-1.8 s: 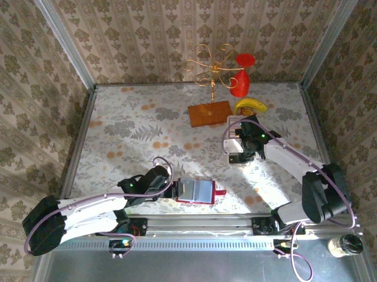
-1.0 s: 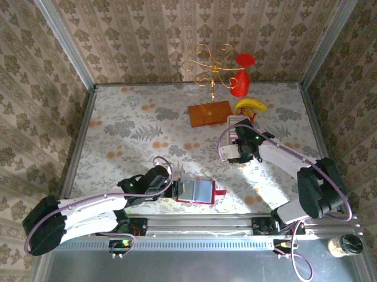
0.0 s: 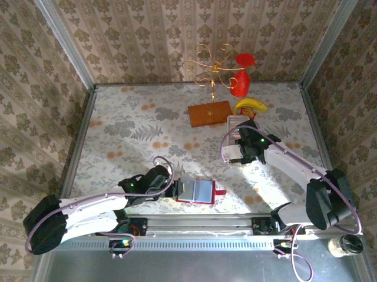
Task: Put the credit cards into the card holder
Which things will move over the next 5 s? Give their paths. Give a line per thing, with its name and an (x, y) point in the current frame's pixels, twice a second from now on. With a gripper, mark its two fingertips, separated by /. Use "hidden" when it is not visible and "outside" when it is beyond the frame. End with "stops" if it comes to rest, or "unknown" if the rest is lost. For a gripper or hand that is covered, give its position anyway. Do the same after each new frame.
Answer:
black credit card: (239, 159) (231, 160) (224, 160) (215, 166) (205, 178) (199, 186) (199, 186) (199, 186) (199, 188) stops
robot's left gripper: (174, 186)/(182, 186) (175, 186)/(183, 186) (174, 187)/(183, 187) (176, 191)/(183, 191) (177, 193)/(183, 193) stops
robot's right gripper: (240, 152)/(239, 151) (242, 155)/(242, 155) (234, 152)/(234, 152) (214, 176)/(214, 176) (203, 183)/(203, 183) (202, 186)/(202, 186) (201, 186)/(201, 186) (202, 186)/(202, 186) (202, 187)/(202, 187) (200, 186)/(200, 186) (198, 189)/(198, 189)

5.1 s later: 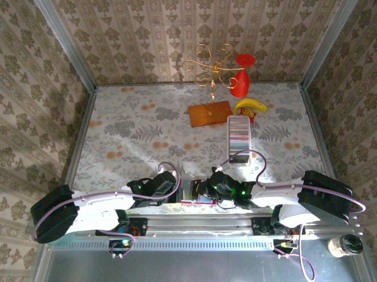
black credit card: (196, 190) (194, 190) (191, 190) (189, 190) (188, 190) (186, 190) (183, 190) stops
robot's left gripper: (178, 194)/(182, 194) (178, 194)/(182, 194) (178, 193)/(183, 193) (178, 193)/(183, 193) (178, 193)/(182, 193) (174, 193)/(182, 193) (172, 192)/(182, 191) (170, 190)/(181, 189) (170, 192)/(180, 191) (172, 192)/(182, 191) (176, 189)/(184, 188)
robot's right gripper: (198, 189)/(198, 189) (195, 190)/(198, 191) (194, 191)/(198, 192) (194, 191)/(198, 192) (194, 191)/(196, 191) (193, 190)/(195, 190) (188, 190)/(189, 190) (188, 189)/(191, 190) (201, 191)/(201, 191) stops

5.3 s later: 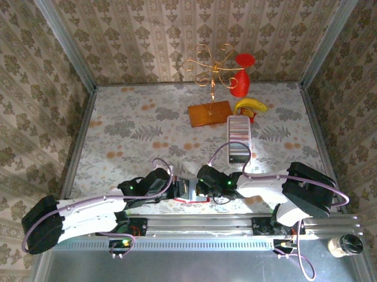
robot's left gripper: (177, 189)/(185, 188) (190, 185)/(197, 185) (193, 185)/(199, 185) (196, 184)/(202, 184) (200, 187)/(203, 187) (193, 187)/(194, 187) (192, 190)/(192, 190) stops
robot's right gripper: (199, 190)/(199, 190) (199, 190)/(199, 190) (201, 188)/(204, 188) (219, 184)/(224, 184) (221, 184)/(227, 185) (216, 184)/(222, 185) (217, 185)/(223, 186) (216, 186)/(222, 187) (219, 188)/(221, 188) (214, 187)/(214, 187) (202, 187)/(202, 187)

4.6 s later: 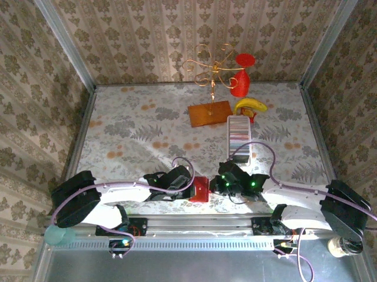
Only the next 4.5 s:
robot's left gripper: (194, 191)/(194, 191) (194, 191)/(195, 191) (195, 191)/(195, 191) (195, 191)/(195, 191) (195, 191)/(195, 191) (195, 191)/(195, 191) (195, 191)/(195, 191) (176, 181)/(184, 180) (122, 140)/(143, 133) (101, 150)/(122, 145)
robot's right gripper: (211, 187)/(211, 187) (201, 188)/(201, 188) (201, 189)/(201, 189) (201, 187)/(201, 187) (201, 186)/(201, 186) (201, 187)/(201, 187) (200, 188)/(200, 188) (194, 183)/(203, 185) (218, 143)/(237, 141) (252, 138)/(273, 137)

